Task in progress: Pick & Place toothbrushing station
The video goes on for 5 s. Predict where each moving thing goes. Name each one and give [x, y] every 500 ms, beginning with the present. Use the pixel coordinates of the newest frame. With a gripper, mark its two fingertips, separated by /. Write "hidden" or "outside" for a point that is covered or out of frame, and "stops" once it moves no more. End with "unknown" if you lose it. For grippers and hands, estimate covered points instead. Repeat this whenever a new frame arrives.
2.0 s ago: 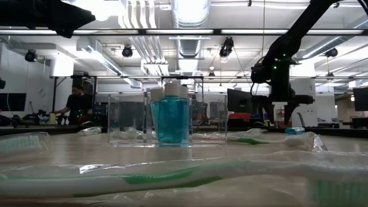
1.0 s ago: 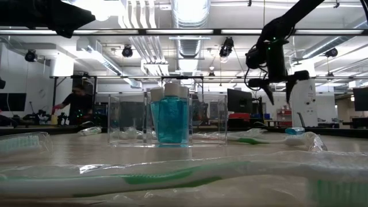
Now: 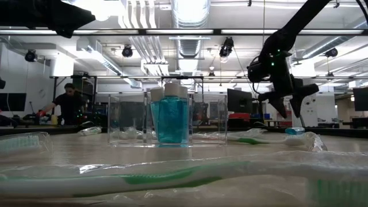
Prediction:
small blue mouthwash bottle: [295, 131] [295, 131] [296, 132] [296, 131] [295, 131] [295, 131] [295, 131] [296, 131] [295, 131] [290, 131] [273, 130]
robot's right gripper: [285, 118]/[297, 118] [291, 123]/[302, 123] [289, 133]/[299, 134] [287, 132]/[298, 134] [284, 131]/[294, 132] [284, 131]/[294, 132] [284, 131]/[295, 132] [286, 132]/[296, 134] [286, 133]/[293, 135] [280, 133]/[287, 135] [264, 132]/[271, 135]

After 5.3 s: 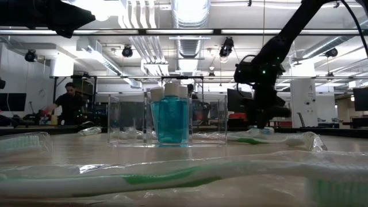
small blue mouthwash bottle: [262, 130] [247, 129] [235, 126] [237, 126] [246, 129] [263, 132] [284, 135] [305, 139] [316, 139] [327, 139] [340, 139]
wrapped green and white toothbrush: [266, 140] [266, 140] [266, 140] [266, 140] [266, 140] [269, 141] [275, 143] [281, 144] stops
wrapped green and white toothbrush: [182, 178] [182, 178] [182, 178] [182, 178] [182, 178] [154, 183] [109, 192] [63, 200] stops
robot's right gripper: [250, 131]/[256, 134] [236, 129]/[242, 133] [224, 126]/[232, 130] [224, 127]/[234, 132] [229, 130]/[243, 135] [259, 138]/[279, 142] [301, 142]/[314, 145] [334, 146]/[332, 148] [329, 150]/[329, 150] [360, 148]/[351, 148] outside

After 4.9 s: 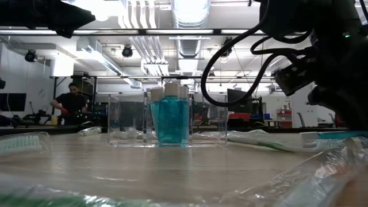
small blue mouthwash bottle: [336, 139] [349, 138] stops
robot's right gripper: outside outside outside outside outside outside [313, 123]/[310, 130] [317, 151]/[310, 149] [307, 149]/[311, 149] [319, 151]/[308, 149] [322, 154]/[310, 150]

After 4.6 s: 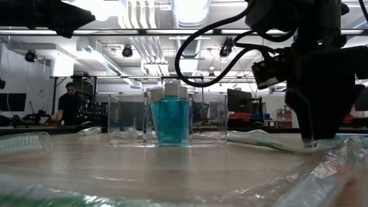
small blue mouthwash bottle: [347, 140] [347, 140] [347, 140] [347, 140] [346, 138] [317, 120] [248, 79] [179, 38] [167, 49] [168, 73] [166, 91]
small blue mouthwash bottle: [171, 114] [171, 114] [171, 114] [171, 114] [171, 114] [171, 114] [171, 114] [171, 114] [171, 114] [169, 114] [160, 114]
robot's right gripper: [319, 152]/[308, 149] [323, 154]/[311, 150] [322, 154]/[317, 151] [330, 154]/[326, 153] [325, 154]/[323, 153] [285, 124]/[285, 126] [195, 9]/[197, 17] [160, 2]/[163, 9] [156, 40]/[160, 45] [157, 53]/[161, 58] [153, 78]/[158, 82]

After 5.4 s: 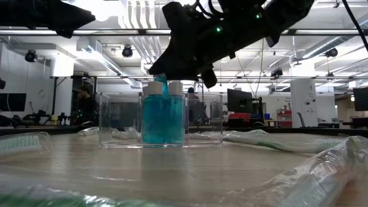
small blue mouthwash bottle: [163, 93] [168, 111] hidden hidden hidden hidden hidden hidden hidden hidden hidden
robot's right gripper: [150, 76]/[156, 81] [161, 89]/[168, 92] [149, 65]/[157, 70] [153, 31]/[162, 37] outside/[178, 3] [218, 6]/[226, 17] [258, 15]/[270, 26] [319, 67]/[332, 75] [319, 106]/[330, 119] [332, 112]/[342, 128] [345, 143]/[355, 157]

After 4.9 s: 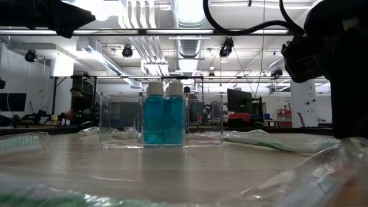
wrapped green and white toothbrush: [282, 145] [281, 145] [281, 145] [281, 145] [279, 139] [274, 122] [262, 66] [262, 33] [260, 20] [251, 17] [236, 11]
wrapped green and white toothbrush: [63, 200] [61, 200] [59, 200] [57, 200] [61, 200] [69, 200] [92, 198] stops
wrapped orange and white toothbrush: [324, 183] [317, 182] [310, 182] [302, 182] [292, 179] [284, 176] stops
robot's right gripper: [345, 142]/[355, 156] [327, 138]/[339, 152] [330, 136]/[343, 150] [341, 150]/[353, 161] [345, 156]/[350, 160] [320, 141]/[320, 142] [296, 46]/[296, 47] outside outside outside outside

